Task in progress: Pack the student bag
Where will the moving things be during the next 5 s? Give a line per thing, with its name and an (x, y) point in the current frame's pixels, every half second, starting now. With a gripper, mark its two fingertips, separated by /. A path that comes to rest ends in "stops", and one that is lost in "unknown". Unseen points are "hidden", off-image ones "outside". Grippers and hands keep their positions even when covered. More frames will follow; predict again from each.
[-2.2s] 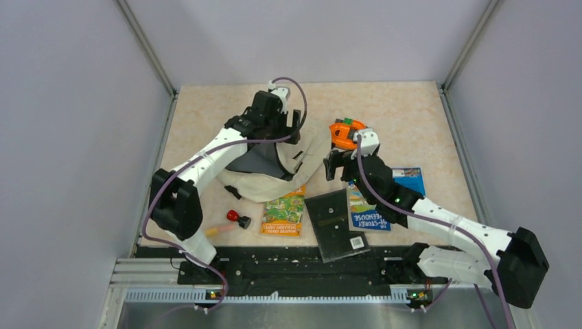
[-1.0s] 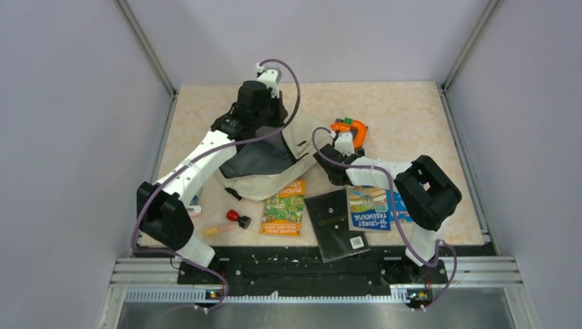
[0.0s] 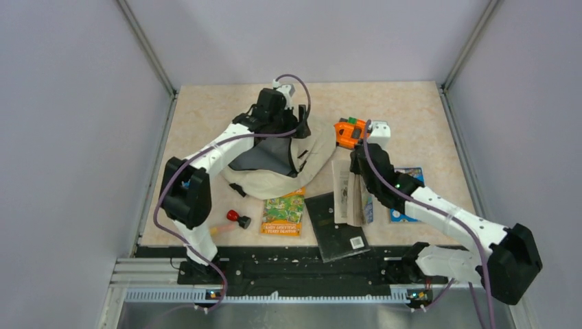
blue Treehouse book: (353, 193) (347, 180) (361, 180) (361, 179) (361, 179) (357, 178) (357, 177) (348, 173) (341, 163) (337, 161) (331, 164)
robot's left gripper: (288, 132)/(309, 133) (266, 140)/(290, 143) (269, 155)/(289, 163) (283, 166)/(300, 168) (324, 176)/(343, 176) (333, 178)/(352, 176) (343, 184)/(350, 181) (337, 178)/(341, 178) (325, 163)/(328, 165) (315, 165)/(323, 173) (309, 168)/(321, 181)
robot's right gripper: (355, 153)/(357, 153) (348, 142)/(350, 142) (341, 129)/(348, 129) (370, 164)/(389, 171) (363, 178)/(379, 185) (360, 178)/(374, 184) (359, 179)/(372, 184) (354, 165)/(371, 171) (349, 154)/(360, 149) (339, 160)/(339, 158) (335, 167)/(335, 164)

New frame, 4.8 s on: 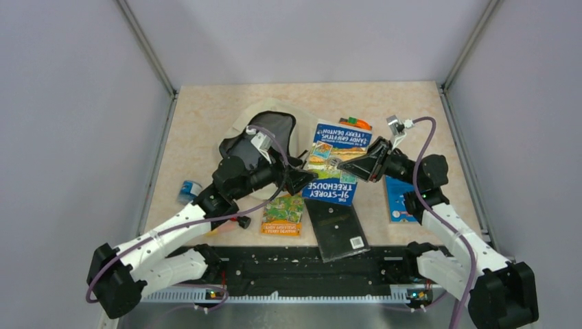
blue Treehouse book: (336, 164) (323, 165) (284, 160) (249, 154) (238, 148) (240, 150) (244, 154) (249, 150) (256, 145) (263, 143) (268, 141)
robot's left gripper: (303, 162)/(317, 174) (317, 179)/(319, 183) (284, 168)/(287, 168) (243, 169)/(248, 167) (238, 159)/(242, 156) (241, 161)/(244, 158) (244, 163)/(247, 159) (252, 162)/(254, 158) (262, 151)/(263, 147) (276, 145)/(277, 141) (267, 154)/(276, 140)
robot's right gripper: (338, 163)/(338, 160) (326, 168)/(325, 164) (313, 143)/(324, 135) (292, 118)/(312, 115) (279, 123)/(296, 117) (285, 117)/(286, 117) (275, 109)/(276, 108) (272, 112)/(273, 111) (265, 117)/(265, 117) stops

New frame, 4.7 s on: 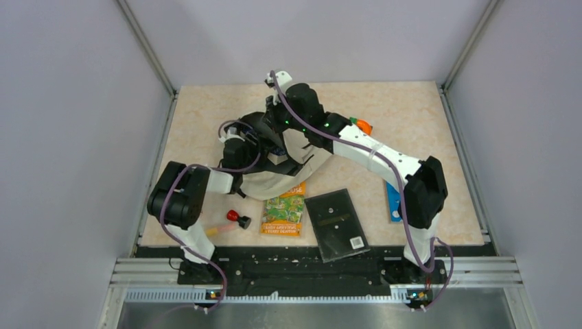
robot's left gripper: (274, 152)/(279, 141) (267, 154)/(273, 146) (271, 154)/(282, 144) (250, 159)/(267, 152) (246, 171)/(264, 166) (255, 195)/(270, 192) (258, 208)/(272, 205) (260, 216)/(274, 212) (263, 218)/(276, 213) (267, 214)/(280, 209) (270, 217)/(282, 212)
robot's right gripper: (262, 120)/(262, 119) (263, 119)/(263, 119) (265, 118)/(265, 118) (268, 118)/(269, 118) (294, 111)/(294, 111) (296, 127)/(316, 122) (316, 148)/(337, 144) (293, 210)/(308, 210) (289, 221)/(304, 223) (289, 222)/(302, 224) (293, 216)/(301, 218)

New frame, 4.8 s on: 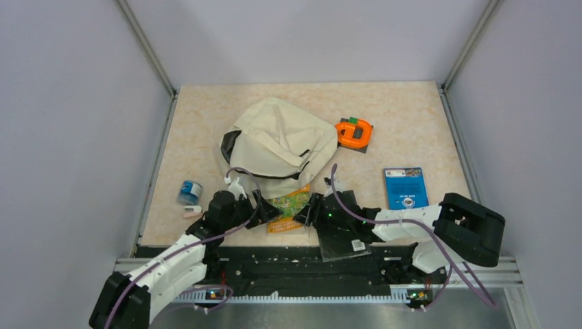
orange Treehouse book: (288, 205) (291, 205) (302, 197) (316, 171) (299, 156) (281, 165) (249, 163) (216, 159) (206, 162) (218, 158) (245, 155)
robot's left gripper: (269, 217)/(282, 212) (270, 217)/(282, 212) (266, 205)/(280, 203) (269, 180)/(283, 182) (279, 165)/(290, 168) (282, 164)/(284, 165) (250, 163)/(254, 162) (206, 157)/(210, 154) (204, 164)/(209, 161) (217, 160)/(221, 157) (244, 155)/(246, 152)
robot's right gripper: (293, 217)/(302, 219) (296, 219)/(298, 220) (311, 208)/(312, 209) (324, 184)/(326, 184) (312, 178)/(313, 176) (302, 184)/(310, 176) (308, 161)/(331, 144) (269, 179)/(281, 153) (261, 181)/(267, 157) (275, 134)/(276, 133) (280, 115)/(281, 114)

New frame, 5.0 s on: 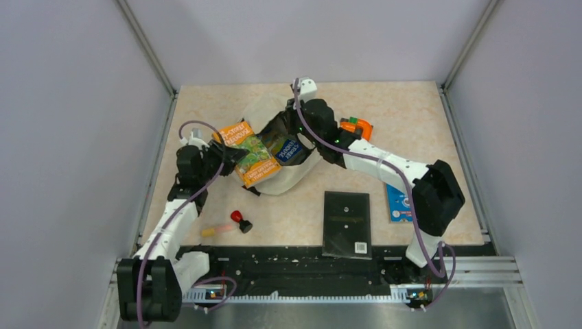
orange Treehouse book: (247, 154) (262, 168) (269, 161) (270, 143) (272, 143) (276, 144) (281, 143) stops
robot's left gripper: (247, 154)/(249, 151) (263, 170)/(265, 167) (267, 167)/(269, 163) (268, 139)/(269, 135) (268, 143)/(273, 130) (264, 151)/(273, 137) (277, 141)/(284, 134) (266, 150)/(283, 138) (270, 157)/(282, 149) (273, 165)/(287, 157) (281, 161)/(289, 156)
robot's right gripper: (280, 115)/(281, 115) (282, 112)/(282, 112) (283, 113)/(284, 113) (288, 119)/(289, 119) (288, 120)/(288, 120) (288, 120)/(288, 120) (288, 121)/(289, 121) stops

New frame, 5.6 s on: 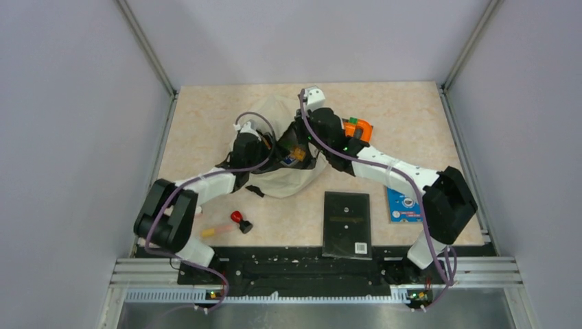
black notebook: (347, 224) (347, 224) (347, 224) (347, 224) (347, 224) (347, 224) (332, 224) (315, 223) stops
robot's left gripper: (277, 158)/(289, 152) (262, 162)/(277, 155) (263, 168)/(279, 162) (263, 173)/(281, 172) (286, 194)/(304, 198) (304, 212)/(322, 215) (311, 218)/(327, 219) (289, 220)/(308, 217) (291, 224)/(307, 223) (293, 225)/(305, 224) (289, 225)/(300, 224)
robot's right gripper: (294, 123)/(294, 123) (315, 122)/(318, 122) (309, 133)/(330, 126) (324, 148)/(345, 142) (357, 185)/(382, 189) (357, 207)/(379, 214) (342, 218)/(356, 223) (322, 220)/(339, 224) (323, 241)/(337, 246) (318, 245)/(332, 250) (320, 234)/(330, 237)

